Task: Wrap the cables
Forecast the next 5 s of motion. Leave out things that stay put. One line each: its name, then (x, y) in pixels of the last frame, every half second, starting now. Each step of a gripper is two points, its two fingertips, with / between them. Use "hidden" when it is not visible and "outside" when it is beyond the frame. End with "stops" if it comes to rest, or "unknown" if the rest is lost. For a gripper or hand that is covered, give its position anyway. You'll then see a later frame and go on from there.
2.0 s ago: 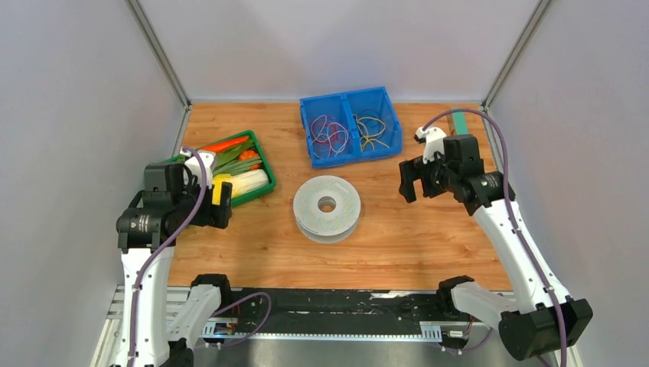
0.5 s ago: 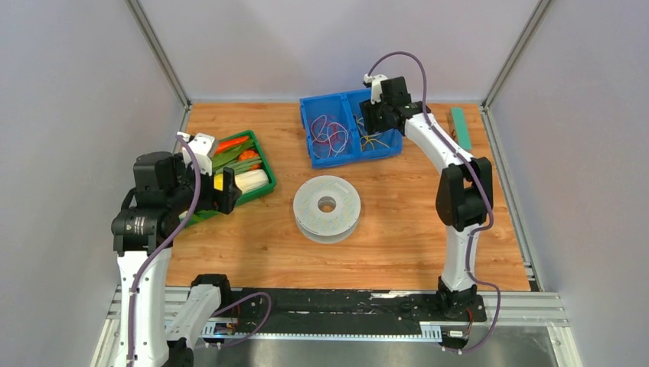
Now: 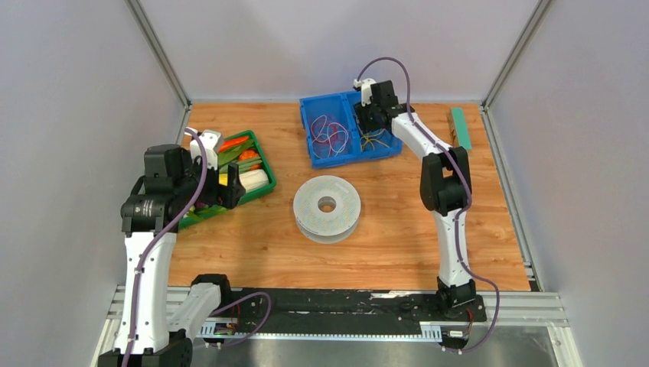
yellow cable: (371, 133) (371, 133) (371, 133) (377, 121) (386, 103) (395, 93) (412, 88) (418, 106) (410, 115) (407, 118) (405, 119)
robot's left gripper: (216, 182)/(244, 190) (218, 180)/(245, 188) (218, 180)/(246, 187) (219, 180)/(246, 187) (229, 175)/(254, 182) (273, 167)/(291, 174) (307, 172)/(321, 180) (328, 194)/(338, 206) (324, 178)/(336, 192) (322, 168)/(336, 181) (328, 197)/(339, 211)
robot's right gripper: (364, 127)/(373, 123) (367, 129)/(374, 126) (369, 130)/(371, 129) (374, 117)/(374, 117) (393, 66)/(393, 66) (407, 46)/(407, 46) (433, 38)/(433, 38) (433, 55)/(433, 55) (425, 65)/(425, 65) stops

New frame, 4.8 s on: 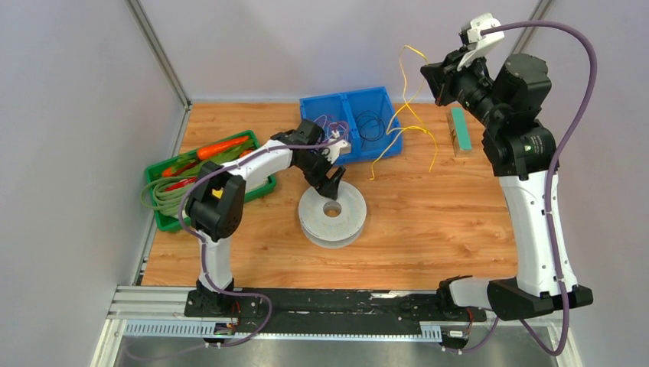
yellow cable: (406, 118) (404, 121) (389, 139) (384, 135) (369, 159) (353, 183) (352, 178) (357, 162) (365, 153) (372, 157) (390, 166)
robot's left gripper: (325, 186)/(337, 199) (328, 184)/(338, 200) (337, 152)/(346, 180) (368, 158)/(374, 187) (374, 182)/(375, 182) (354, 173)/(354, 173) (348, 168)/(348, 168) (349, 166)/(349, 166) (328, 167)/(328, 167) (310, 162)/(310, 162) (345, 133)/(345, 133)
robot's right gripper: (425, 68)/(425, 68) (420, 72)/(420, 72) (405, 93)/(405, 93) (395, 103)/(395, 103) (391, 103)/(391, 103) (383, 123)/(397, 125) (378, 167)/(388, 171) (362, 166)/(368, 166) (412, 144)/(412, 144) (443, 130)/(443, 130) (425, 161)/(425, 161)

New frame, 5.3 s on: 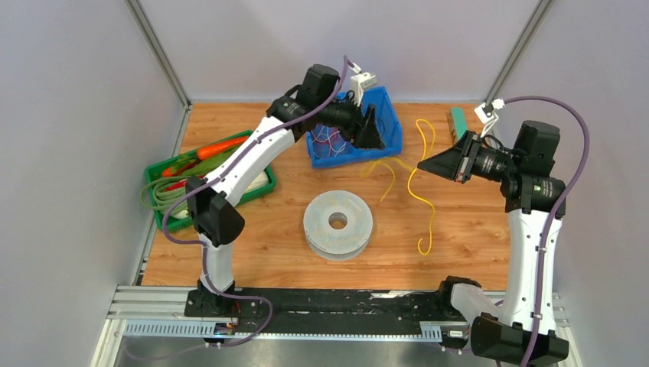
yellow cable: (411, 180) (433, 169) (436, 174) (432, 179) (432, 179) (431, 179) (431, 179) (420, 179) (375, 208) (375, 198) (374, 186)
robot's left gripper: (373, 136)/(383, 145) (334, 160)/(341, 186) (374, 194)/(374, 213) (408, 207)/(406, 223) (418, 208)/(416, 219) (424, 200)/(423, 206) (424, 202)/(424, 202) (391, 169)/(391, 169) (362, 163)/(362, 163) (362, 130)/(362, 130) (334, 86)/(334, 86)
robot's right gripper: (419, 164)/(419, 164) (446, 131)/(446, 131) (449, 129)/(449, 129) (434, 137)/(434, 137) (431, 142)/(431, 142) (429, 145)/(429, 145) (429, 145)/(429, 145) (451, 139)/(451, 141) (432, 156)/(456, 150) (383, 181)/(401, 155) (406, 193)/(425, 175)

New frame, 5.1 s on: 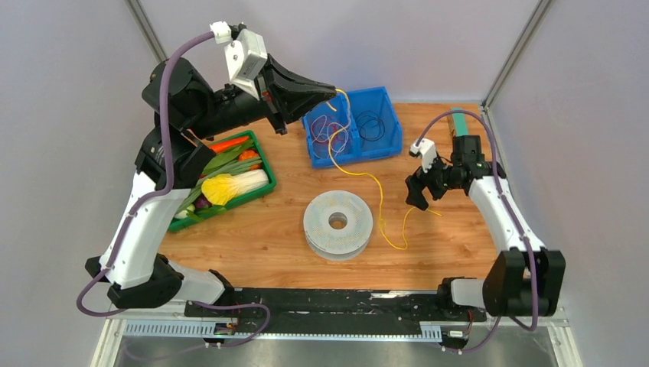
yellow cable: (373, 182) (373, 185) (368, 186) (375, 182) (383, 186) (384, 190) (385, 188) (386, 187) (386, 187) (397, 191) (408, 198)
robot's left gripper: (336, 90)/(336, 90) (340, 100)/(340, 100) (330, 97)/(330, 97) (335, 79)/(335, 79) (358, 124)/(358, 124) (365, 134)/(365, 134) (366, 127)/(366, 127) (367, 119)/(367, 119) (367, 120)/(367, 120) (328, 123)/(341, 138) (304, 180)/(318, 193)
robot's right gripper: (407, 201)/(423, 182) (408, 215)/(413, 195) (422, 208)/(422, 208) (461, 182)/(481, 161) (411, 178)/(427, 149) (367, 169)/(381, 132) (362, 151)/(369, 134) (360, 145)/(365, 134) (361, 136)/(363, 134) (389, 129)/(389, 129) (426, 154)/(426, 154)

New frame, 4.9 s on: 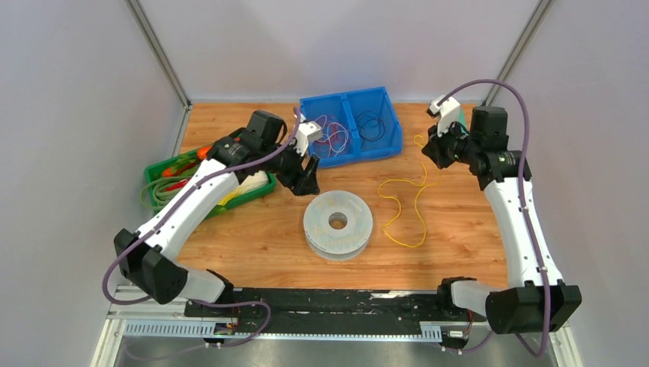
yellow cable: (408, 197) (410, 203) (409, 205) (407, 206) (405, 208) (403, 210) (399, 212) (393, 212) (386, 211) stops
grey spool: (338, 225) (338, 225) (338, 225) (338, 225) (339, 226) (333, 223) (324, 218) stops
robot's left gripper: (306, 178)/(319, 191) (316, 196)/(328, 202) (322, 195)/(332, 200) (316, 191)/(328, 198) (323, 204)/(329, 206) (324, 200)/(324, 200) (320, 219)/(321, 222) (302, 181)/(307, 207) (304, 175)/(311, 197) (315, 186)/(317, 205) (312, 189)/(313, 203)
robot's right gripper: (424, 149)/(425, 149) (429, 165)/(429, 165) (426, 173)/(426, 173) (422, 175)/(422, 175) (417, 178)/(417, 178) (409, 178)/(409, 178) (393, 192)/(393, 192) (373, 197)/(373, 197) (347, 199)/(347, 199) (338, 201)/(338, 201) (334, 206)/(334, 206)

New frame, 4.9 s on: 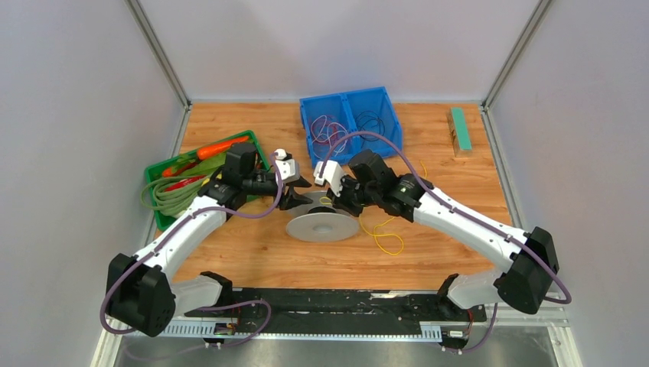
yellow cable: (382, 213) (382, 213) (382, 213) (382, 213) (382, 213) (382, 213) (377, 212) (372, 211) stops
robot's left gripper: (312, 187)/(313, 202) (314, 191)/(315, 205) (317, 188)/(318, 202) (318, 189)/(319, 199) (319, 191)/(320, 198) (318, 197)/(318, 197) (314, 198)/(314, 198) (309, 197)/(309, 197) (307, 200)/(307, 200) (307, 194)/(307, 194) (308, 188)/(308, 188)
robot's right gripper: (334, 206)/(334, 205) (330, 206)/(330, 206) (328, 202)/(328, 202) (327, 202)/(327, 202) (326, 201)/(326, 201) (326, 200)/(328, 197) (341, 207)/(354, 187) (358, 229)/(367, 201) (344, 213)/(349, 195) (353, 202)/(353, 202) (357, 218)/(365, 191)

